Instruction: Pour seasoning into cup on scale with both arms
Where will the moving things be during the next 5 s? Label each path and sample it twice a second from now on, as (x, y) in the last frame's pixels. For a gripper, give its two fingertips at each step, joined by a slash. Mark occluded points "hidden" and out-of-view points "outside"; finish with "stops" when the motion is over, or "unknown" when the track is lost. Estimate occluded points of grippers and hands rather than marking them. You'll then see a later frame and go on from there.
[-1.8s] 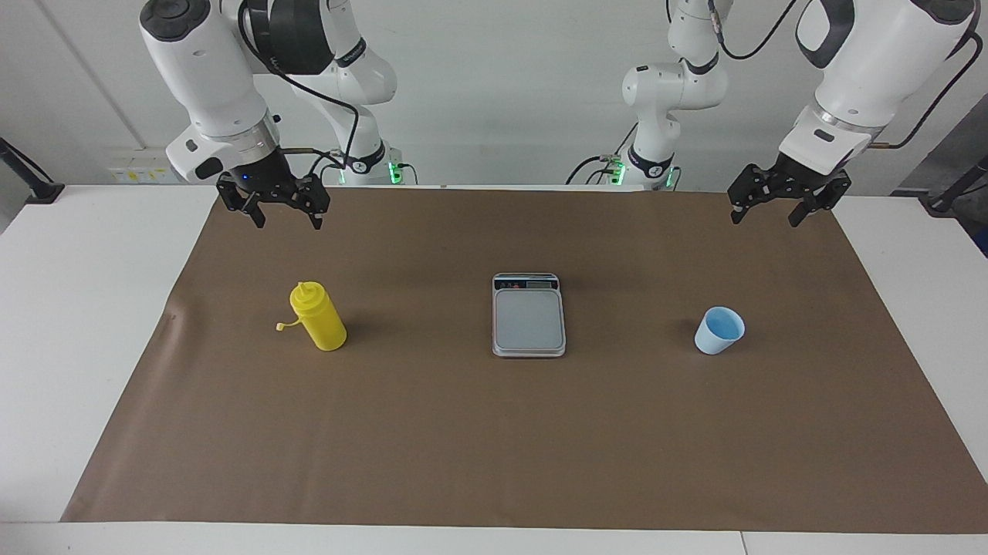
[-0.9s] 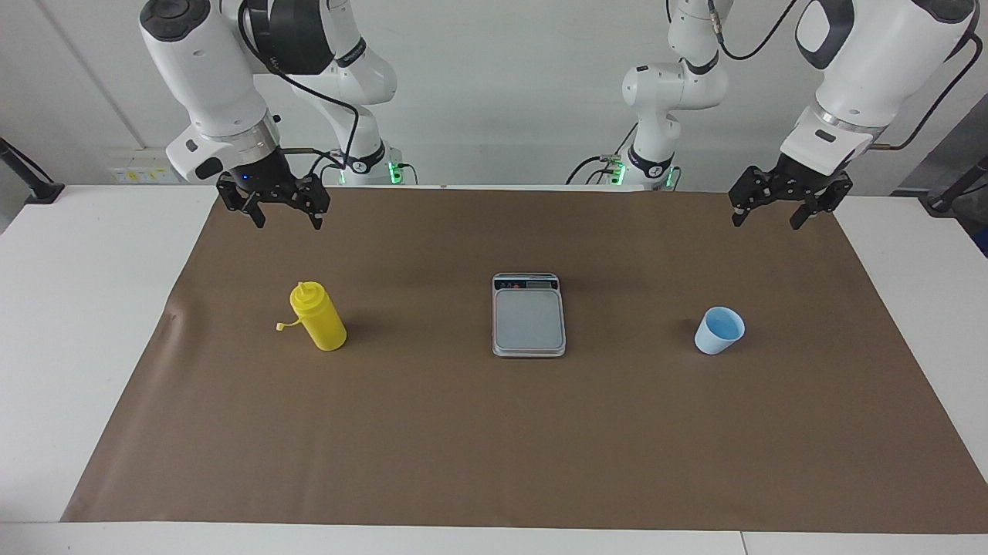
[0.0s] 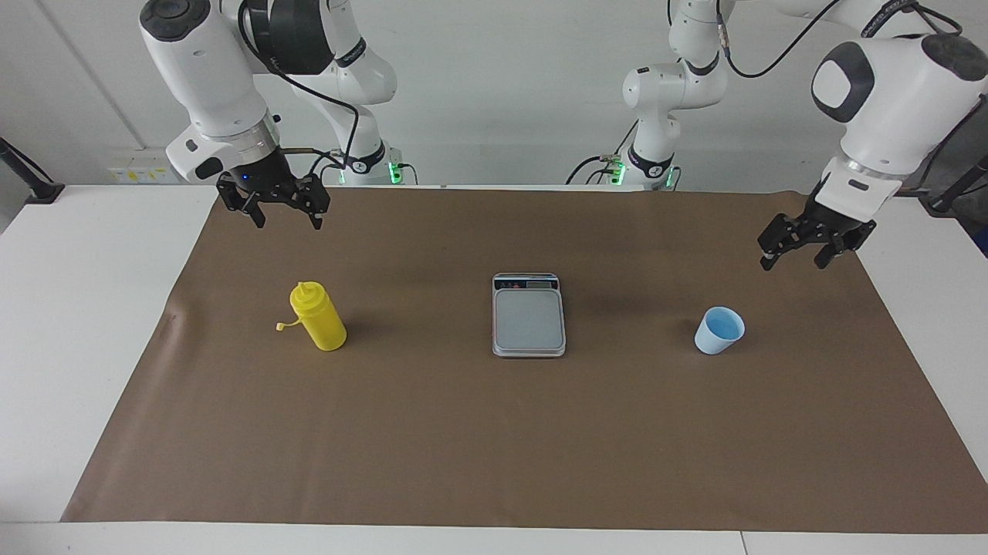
light blue cup: (718, 330) (718, 330) (718, 330) (721, 332) (732, 339) (686, 336) (607, 320) (562, 311) (539, 311) (533, 311) (531, 311)
robot's left gripper: (764, 279)/(813, 276) (740, 315)/(783, 311) (722, 320)/(761, 315) (734, 327)/(747, 325) (754, 339)/(755, 338) (739, 337)/(740, 337) (627, 321)/(628, 321) (567, 312)/(569, 312) (552, 313)/(553, 313) (551, 316)/(553, 316) (545, 315)/(575, 316)

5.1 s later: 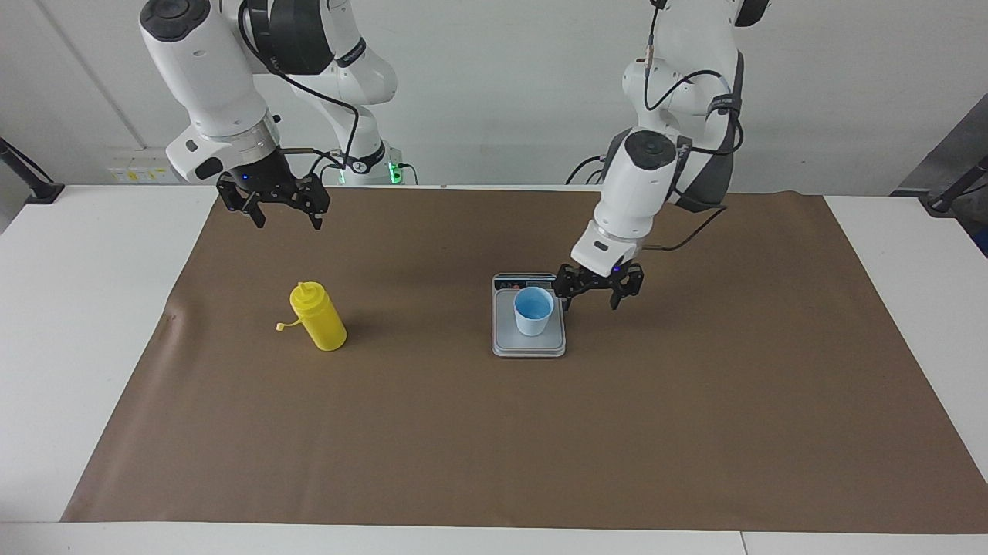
yellow squeeze bottle: (318, 316) (318, 316) (318, 316) (318, 316) (318, 316) (318, 316) (321, 318) (320, 316) (320, 316) (318, 317) (403, 316)
robot's left gripper: (557, 311)/(597, 311) (635, 308)/(680, 303) (712, 276)/(760, 274) (734, 236)/(786, 235) (750, 228)/(802, 225) (746, 222)/(799, 220) (751, 220)/(803, 217) (754, 217)/(806, 215) stops
robot's right gripper: (265, 224)/(317, 225) (240, 223)/(290, 229) (235, 248)/(258, 270) (253, 280)/(251, 315) (265, 298)/(253, 335) (291, 300)/(281, 338) (317, 301)/(309, 339) (330, 299)/(323, 336) (335, 303)/(330, 329) (352, 306)/(347, 328) (423, 306)/(418, 328)

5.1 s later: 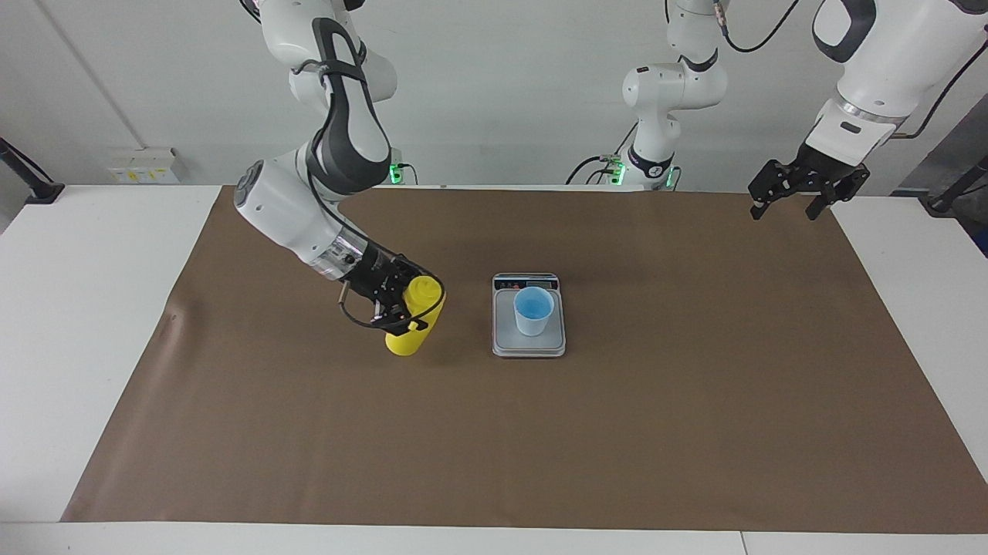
yellow squeeze bottle: (415, 316) (441, 313) (452, 314) (467, 318) (465, 327) (469, 328) stops
robot's right gripper: (428, 307)/(424, 329) (456, 306)/(453, 327) (467, 310)/(464, 329) (481, 314)/(482, 332) (474, 324)/(481, 339) (472, 330)/(482, 342) (478, 333)/(492, 343) stops

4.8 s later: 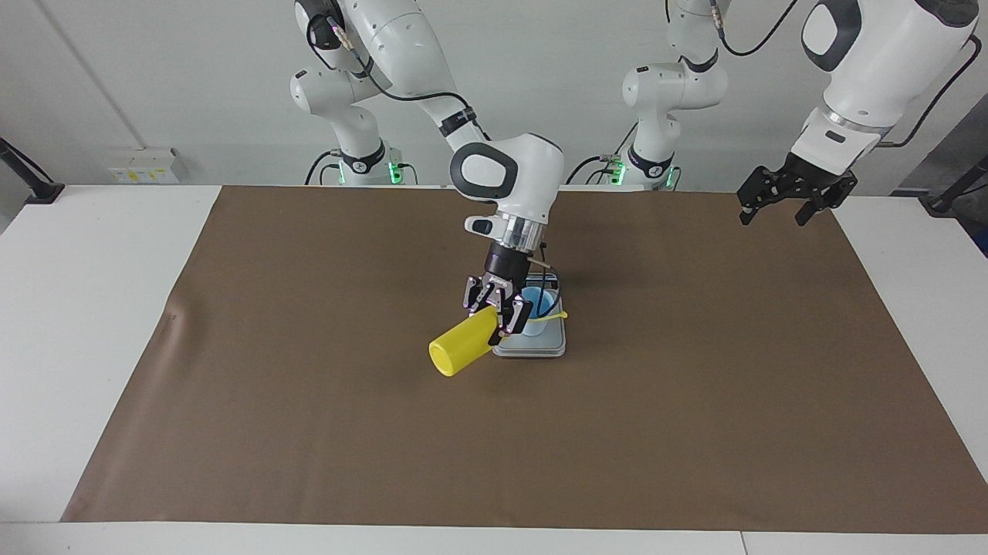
yellow squeeze bottle: (474, 336) (463, 335) (446, 325) (423, 322) (392, 328) (352, 328) (324, 321) (313, 319) (309, 322) stops
robot's right gripper: (476, 338)/(492, 348) (468, 331)/(478, 343) (450, 318)/(448, 333) (428, 322)/(419, 340) (398, 329)/(385, 350) (366, 323)/(355, 344) (335, 309)/(325, 330) (327, 307)/(318, 327) (326, 317)/(317, 338) (325, 322)/(315, 342) (322, 308)/(302, 346)

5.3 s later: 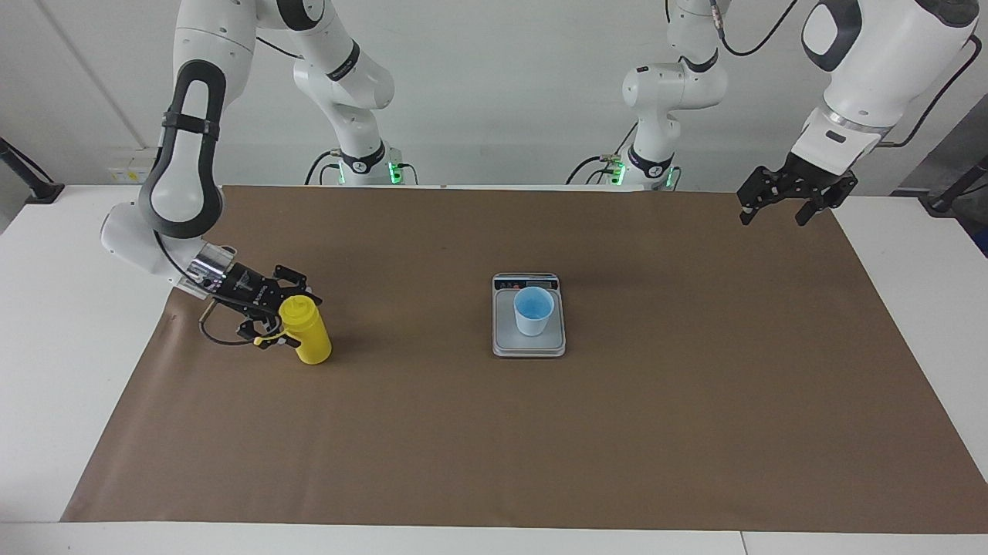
robot's right gripper: (314, 301)/(298, 339) (289, 315)/(268, 351) (265, 310)/(238, 344) (261, 282)/(241, 316) (271, 251)/(262, 286) (302, 228)/(307, 262) (313, 231)/(341, 254) (284, 236)/(328, 245) (280, 230)/(333, 235) (274, 217)/(329, 219) (278, 218)/(333, 218)

